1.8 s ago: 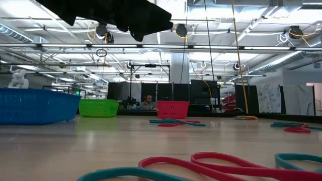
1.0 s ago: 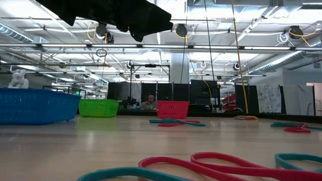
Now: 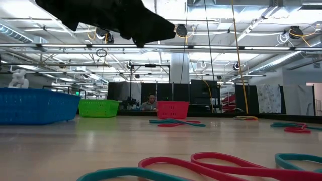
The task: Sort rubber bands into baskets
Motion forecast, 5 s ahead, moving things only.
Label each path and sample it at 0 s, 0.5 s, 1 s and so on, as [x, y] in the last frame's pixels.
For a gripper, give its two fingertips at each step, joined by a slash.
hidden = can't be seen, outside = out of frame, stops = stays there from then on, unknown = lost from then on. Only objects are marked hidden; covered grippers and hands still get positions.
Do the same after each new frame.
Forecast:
yellow rubber band: hidden hidden hidden hidden hidden [286, 30] [258, 43] [241, 53] hidden hidden hidden
robot's left gripper: [174, 35]/[172, 28] [174, 33]/[173, 27] [180, 24]/[177, 15] [185, 13]/[182, 3] outside outside outside outside [223, 12]/[223, 12] [138, 53]/[138, 53] [112, 69]/[112, 69]
robot's right gripper: outside outside outside outside outside outside outside outside [288, 7]/[262, 27] [243, 65]/[237, 63] [248, 75]/[241, 73]

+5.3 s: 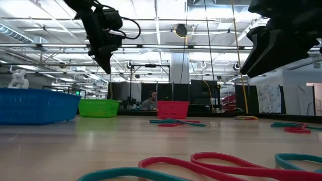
yellow rubber band: [111, 89] [109, 98] hidden hidden hidden hidden hidden hidden hidden hidden hidden
yellow rubber band: [246, 118] [246, 118] [246, 118] [246, 118] [246, 118] [246, 118] [246, 118] [245, 116] [242, 108] [243, 109] [246, 117]
red rubber band: [246, 119] [246, 119] [246, 119] [246, 119] [246, 119] [246, 119] [246, 119] [245, 117] [242, 108] [242, 110] [246, 118]
teal rubber band: [245, 118] [245, 118] [245, 118] [245, 118] [245, 118] [245, 118] [245, 118] [244, 117] [243, 109] [243, 111] [245, 118]
robot's left gripper: [109, 73]/[109, 73] [103, 90]/[104, 90] [99, 88]/[101, 89] [120, 62]/[121, 61] [149, 31]/[147, 24] [148, 29]/[146, 22] stops
robot's right gripper: [249, 76]/[242, 74] [249, 76]/[242, 74] [249, 76]/[242, 74] [234, 62]/[233, 63] [237, 98]/[243, 97] [241, 115]/[247, 114] [242, 115]/[246, 114] [243, 122]/[246, 121] [241, 97]/[241, 97] [247, 92]/[247, 92] [241, 97]/[243, 97]

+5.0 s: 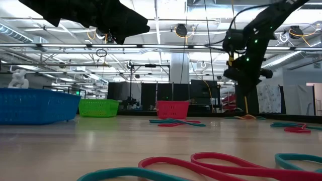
yellow rubber band: [246, 117] [246, 117] [247, 117] [246, 116] [248, 105] [251, 98] [253, 106] [254, 119] [254, 119] [253, 119] [251, 116]
red rubber band: [246, 118] [246, 118] [246, 117] [247, 117] [247, 105] [250, 100] [251, 109] [251, 120] stops
teal rubber band: [245, 118] [245, 118] [245, 118] [245, 118] [244, 109] [244, 114] [245, 119] stops
robot's right gripper: [241, 97]/[243, 97] [245, 115]/[251, 112] [249, 118]/[254, 116] [249, 115]/[250, 115] [245, 91]/[245, 91] [245, 66]/[245, 66] [248, 85]/[250, 86] [246, 93]/[253, 94] [246, 109]/[252, 110] [242, 115]/[249, 116] [243, 120]/[248, 121]

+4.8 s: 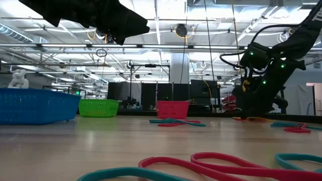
yellow rubber band: [253, 119] [249, 112] [243, 96] [235, 77] [225, 73] [214, 70] [211, 65] [211, 66] [200, 76] [169, 77] [134, 80]
robot's left gripper: [148, 29]/[145, 22] [148, 29]/[145, 22] [148, 31]/[144, 25] [149, 30]/[146, 24] [185, 31]/[184, 25] [209, 30]/[210, 23] [209, 38]/[210, 32] [209, 39]/[209, 37] [208, 42]/[208, 42] [171, 45]/[171, 45] [120, 61]/[120, 61]
robot's right gripper: [244, 121]/[250, 121] [244, 118]/[245, 118] [233, 82]/[233, 82] [229, 50]/[229, 50] [218, 45]/[218, 45] [215, 39]/[215, 39] [214, 32]/[214, 32] [213, 30]/[213, 30] [212, 30]/[211, 34] [220, 49]/[218, 54] [218, 58]/[217, 61]

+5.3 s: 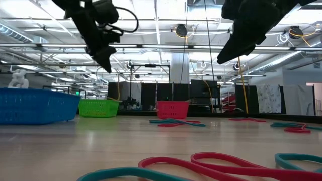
robot's left gripper: [110, 72]/[110, 72] [95, 89]/[95, 89] [100, 86]/[101, 87] [103, 82]/[105, 84] [118, 62]/[120, 60] [145, 24]/[143, 18] [163, 31]/[162, 25] [165, 33]/[163, 28] [163, 45]/[162, 41] [162, 55]/[160, 51] [162, 55]/[160, 52]
robot's right gripper: [219, 60]/[218, 63] [220, 61]/[219, 64] [215, 56]/[215, 59] [215, 56]/[215, 60] [216, 57]/[216, 61] [216, 56]/[215, 60] [199, 61]/[200, 65] [187, 75]/[189, 78] [178, 101]/[180, 101] [170, 115]/[173, 113] [170, 122]/[172, 121]

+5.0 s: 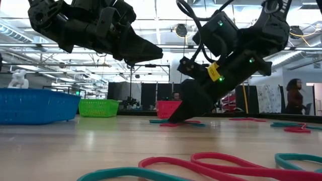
teal rubber band: [182, 122] [180, 102] [184, 77] [176, 75] [173, 66] [173, 66] [164, 73] [145, 69] [80, 65] [56, 72] [43, 82]
robot's left gripper: [162, 55]/[160, 52] [161, 58]/[159, 54] [162, 52]/[161, 49] [161, 50]/[158, 46] [161, 49]/[158, 45] [161, 50]/[160, 49] [161, 50]/[161, 50] [146, 45]/[146, 45] [80, 43]/[80, 43] [52, 48]/[52, 48] [42, 60]/[42, 60]
robot's right gripper: [170, 122]/[172, 121] [171, 85]/[171, 85] [174, 45]/[174, 45] [170, 37]/[170, 37] [166, 32]/[166, 32] [166, 32]/[166, 32] [168, 37]/[168, 39] [180, 61]/[181, 63] [189, 62]/[188, 65] [191, 63]/[189, 66] [184, 68]/[184, 69]

